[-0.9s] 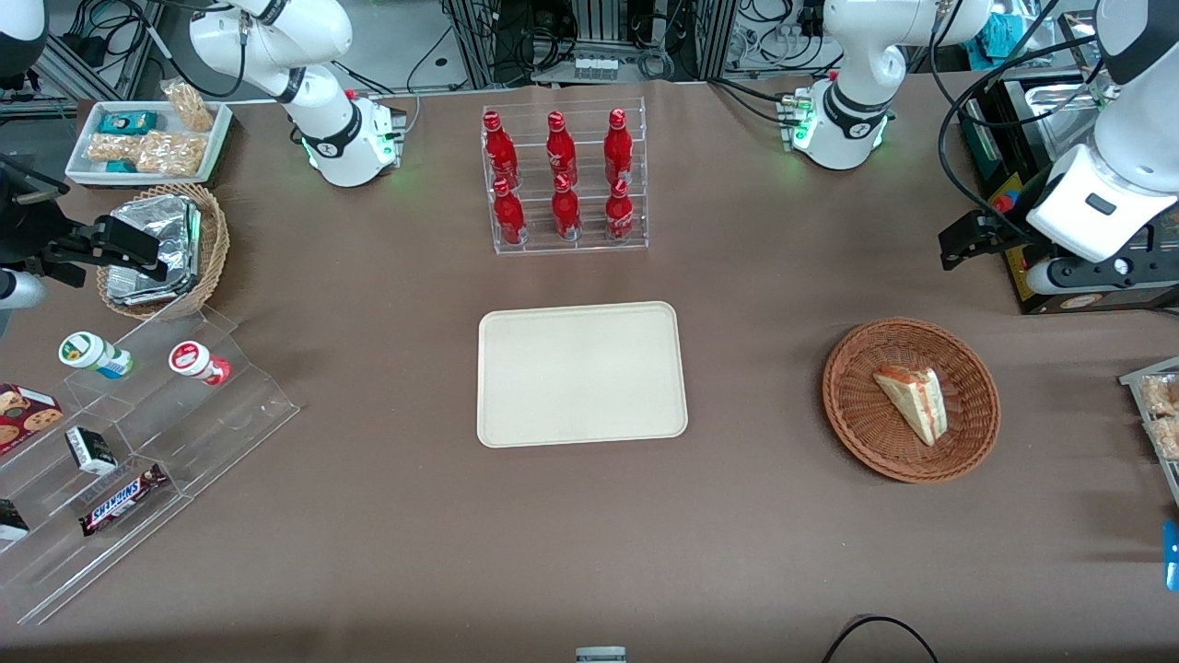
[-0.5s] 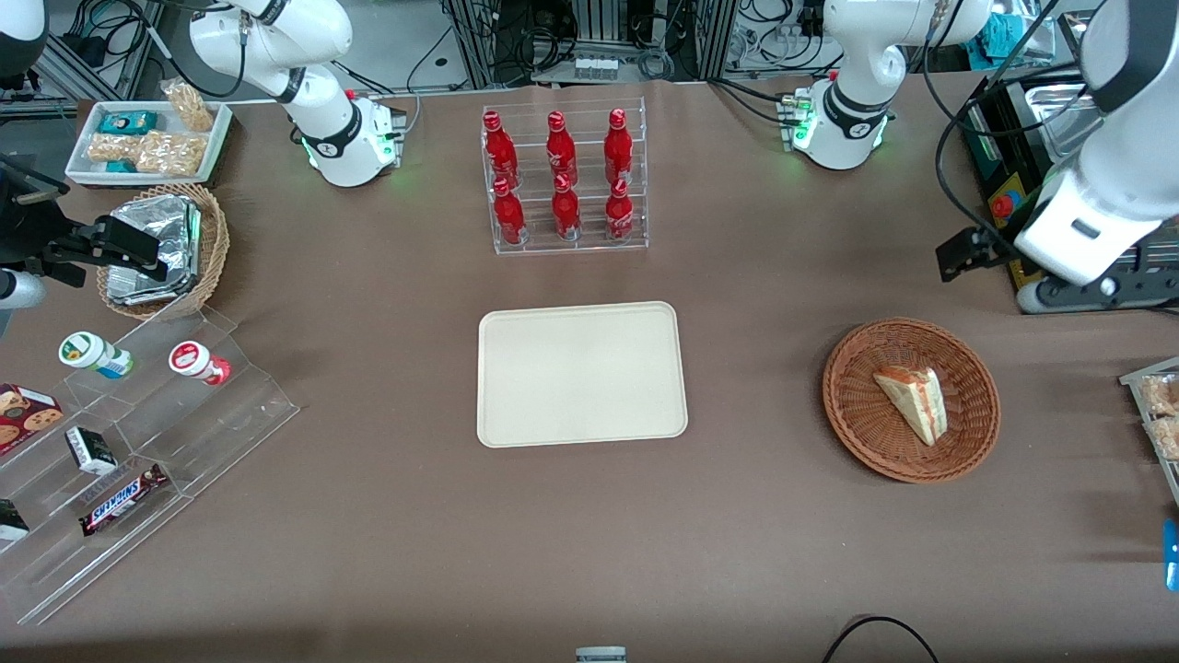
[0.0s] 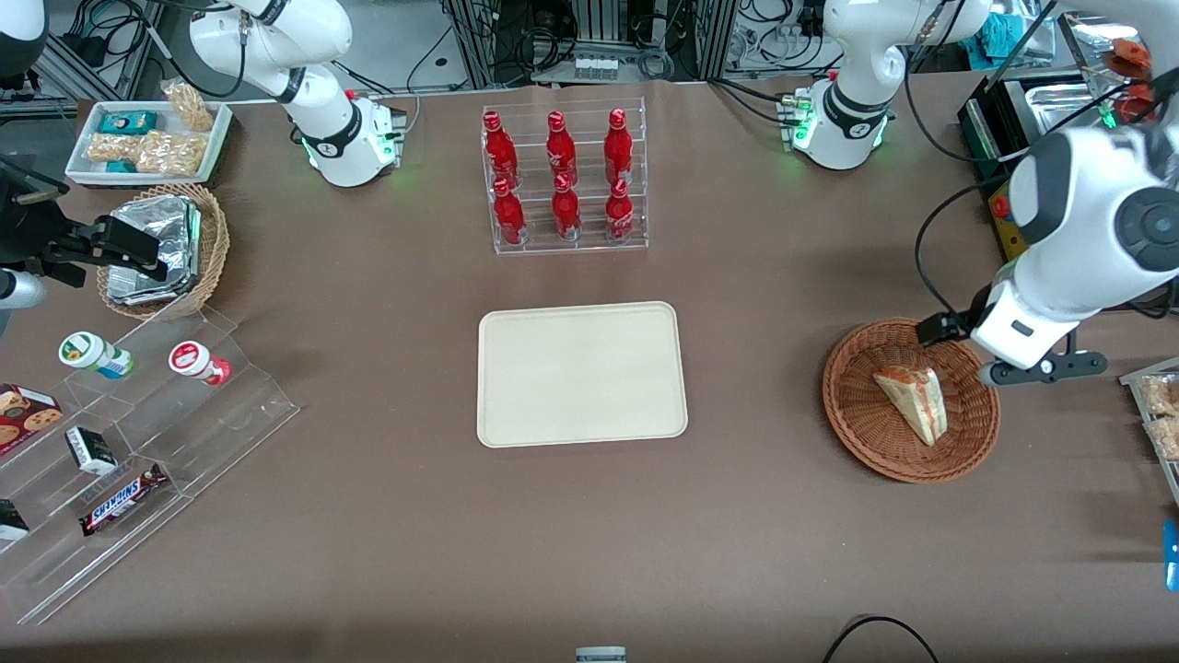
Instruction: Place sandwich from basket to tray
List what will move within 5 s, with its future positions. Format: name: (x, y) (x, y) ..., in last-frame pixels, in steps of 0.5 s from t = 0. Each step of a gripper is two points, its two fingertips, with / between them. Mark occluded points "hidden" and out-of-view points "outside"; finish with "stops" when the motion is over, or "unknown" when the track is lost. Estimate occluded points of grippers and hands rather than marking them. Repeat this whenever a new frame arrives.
wedge sandwich: (914, 402) (914, 402) (914, 402) (909, 400) (862, 394) (733, 387) (639, 381) (595, 376) (571, 374) stops
gripper: (928, 341)/(990, 332) (926, 377)/(971, 354) (916, 400)/(945, 365) (909, 398)/(924, 379) (876, 383)/(884, 380) (739, 361)/(747, 360) (619, 358)/(627, 356) (573, 354)/(580, 352) (559, 358)/(582, 353) (570, 347)/(622, 336) (698, 342)/(757, 331)

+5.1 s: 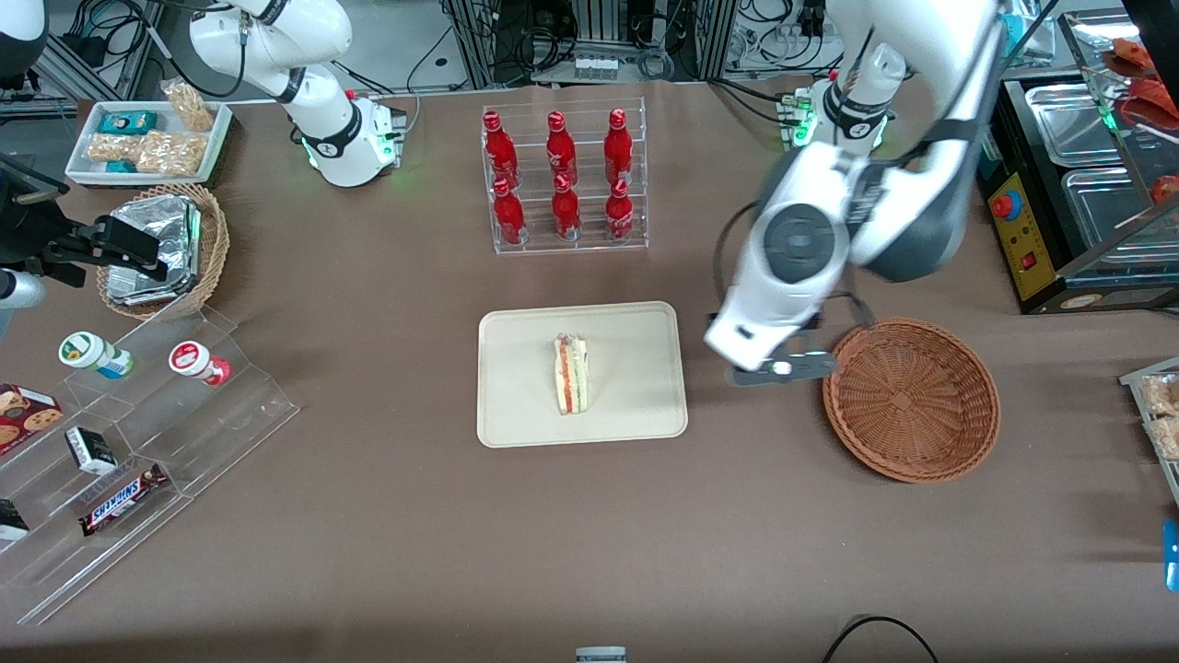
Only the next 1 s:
gripper: (724, 340)/(784, 331) (849, 296)/(916, 302) (952, 270)/(1028, 278)

